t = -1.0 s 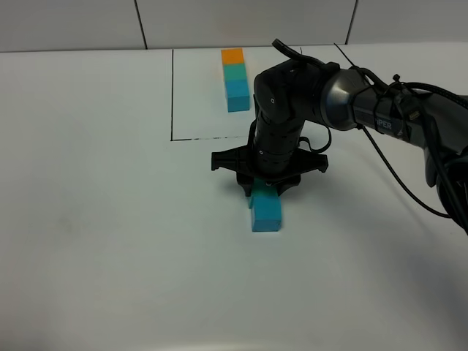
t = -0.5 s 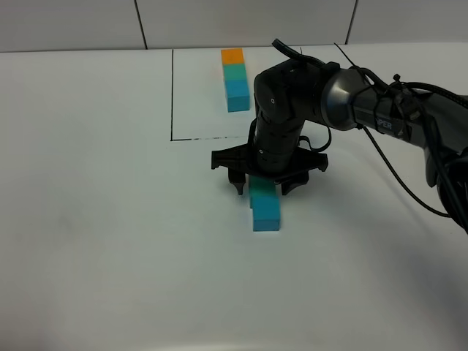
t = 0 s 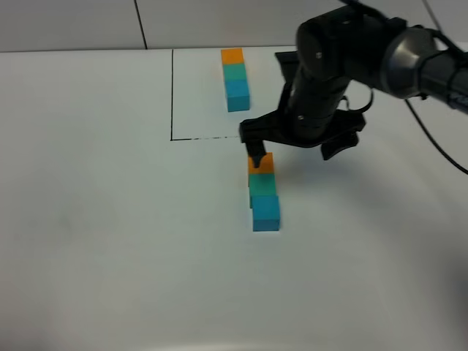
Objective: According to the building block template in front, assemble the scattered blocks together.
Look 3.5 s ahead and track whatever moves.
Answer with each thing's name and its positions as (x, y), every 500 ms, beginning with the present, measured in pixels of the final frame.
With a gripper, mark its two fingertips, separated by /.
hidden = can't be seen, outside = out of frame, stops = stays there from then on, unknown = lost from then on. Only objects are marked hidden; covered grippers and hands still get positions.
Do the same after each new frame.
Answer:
black robot gripper: (257, 167)/(325, 159) (344, 140)/(420, 142) outside outside outside outside outside outside

